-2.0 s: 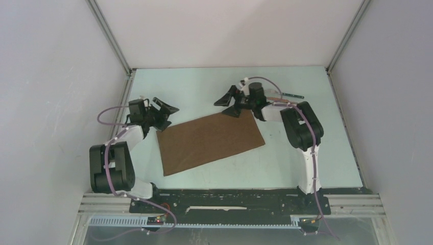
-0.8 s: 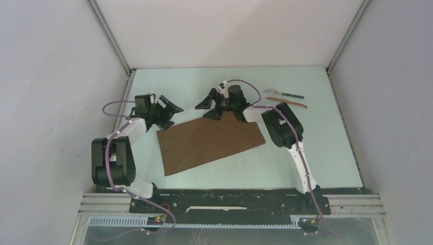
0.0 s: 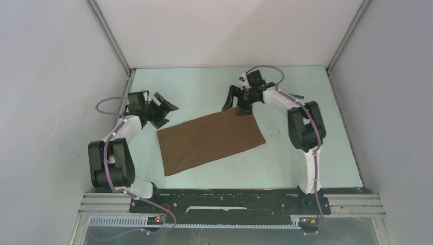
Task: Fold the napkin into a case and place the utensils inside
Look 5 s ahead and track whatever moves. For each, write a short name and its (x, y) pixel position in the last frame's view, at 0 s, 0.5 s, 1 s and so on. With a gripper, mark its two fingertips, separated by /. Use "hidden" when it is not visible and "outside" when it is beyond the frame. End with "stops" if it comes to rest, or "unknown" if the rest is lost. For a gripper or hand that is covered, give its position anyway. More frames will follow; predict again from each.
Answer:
brown napkin: (208, 139) (208, 139) (208, 139) (208, 139) (213, 139) (236, 135) (225, 138) (219, 140) stops
robot's left gripper: (169, 120)/(177, 109) (182, 125)/(195, 119) (184, 132)/(196, 127) (184, 132)/(196, 127) (183, 134)/(196, 129) (185, 134)/(197, 129) (182, 132)/(194, 128) (181, 133)/(193, 129) stops
robot's right gripper: (223, 111)/(235, 115) (253, 127)/(267, 126) (250, 129)/(263, 127) (252, 130)/(258, 129) (257, 129)/(257, 129) (281, 125)/(281, 125) (237, 134)/(237, 134) (209, 140)/(209, 140) (204, 143)/(204, 143) (202, 143)/(202, 143) (195, 145)/(203, 145)

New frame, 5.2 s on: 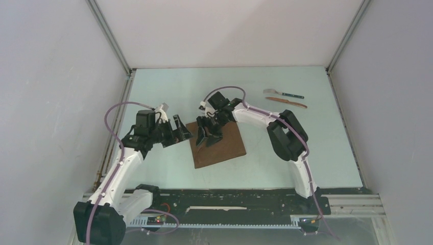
robot's left gripper: (180, 140)/(193, 135) (186, 152)/(194, 146) (187, 149)/(194, 145) (186, 147)/(193, 143) (182, 145)/(188, 141) (181, 144)/(187, 140) (178, 143)/(185, 135) (179, 124)/(186, 116) (186, 124)/(192, 121) stops
robot's right gripper: (197, 145)/(206, 146) (211, 136)/(220, 139) (215, 123)/(221, 126) (214, 126)/(214, 126) (198, 122)/(198, 122) (193, 123)/(193, 123) (189, 123)/(196, 125) (218, 143)/(226, 142) (219, 148)/(227, 147) (196, 155)/(202, 151) (197, 164)/(202, 159)

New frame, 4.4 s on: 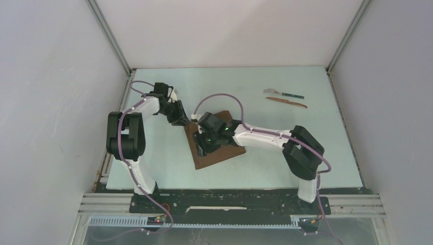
robot's right gripper: (199, 156)/(206, 152) (196, 163)/(202, 159) (197, 164)/(203, 160) (197, 164)/(202, 160) (199, 162)/(199, 162) stops

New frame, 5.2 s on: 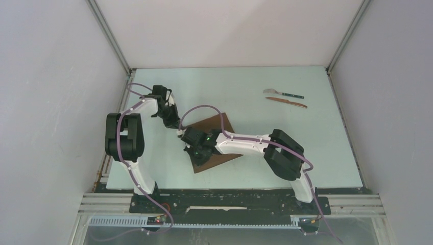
robot's left gripper: (183, 128)/(183, 128) (177, 130)/(181, 129) (188, 119)/(188, 119) (185, 130)/(185, 130) (184, 127)/(185, 127) (180, 128)/(182, 126) (183, 132)/(183, 132) (182, 132)/(182, 132) (188, 126)/(188, 126) (183, 132)/(184, 131) (215, 115)/(215, 115)
robot's right gripper: (198, 165)/(198, 165) (196, 169)/(202, 166) (218, 138)/(227, 141) (230, 146)/(236, 151) (229, 147)/(236, 152) (221, 129)/(230, 132) (200, 114)/(207, 120) (208, 110)/(214, 117) (221, 130)/(229, 134) (229, 143)/(235, 149) (217, 119)/(223, 126)

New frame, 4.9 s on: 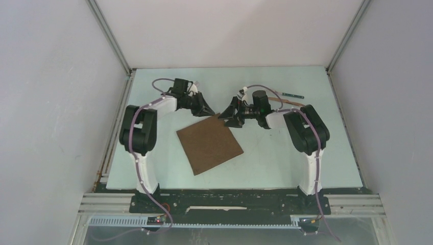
robot's left gripper: (213, 114)/(214, 114) (215, 118)/(216, 118) (211, 113)/(212, 112) (154, 114)/(157, 112) (157, 138)/(161, 135) (158, 137)/(162, 134) (159, 137)/(163, 134) (161, 139)/(165, 136) (161, 139)/(165, 136) (161, 139)/(165, 136) (167, 144)/(170, 141)
robot's right gripper: (218, 119)/(223, 125) (224, 128)/(230, 135) (234, 146)/(242, 151) (200, 166)/(208, 156) (200, 174)/(205, 165) (198, 172)/(201, 168) (200, 170)/(200, 170) (198, 170)/(200, 166) (197, 173)/(200, 167) (199, 171)/(200, 169) (199, 169)/(199, 169)

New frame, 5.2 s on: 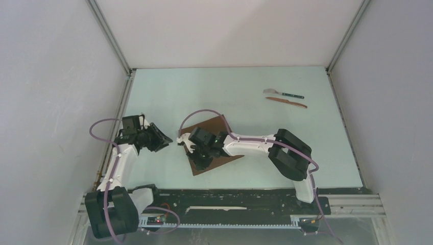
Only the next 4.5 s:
robot's left gripper: (168, 144)/(171, 141) (185, 160)/(189, 156) (194, 167)/(196, 162) (197, 164)/(197, 162) (197, 162)/(197, 162) (197, 162)/(197, 162) (197, 164)/(197, 164) (197, 164)/(197, 164) (197, 164)/(197, 164) (193, 169)/(196, 159)

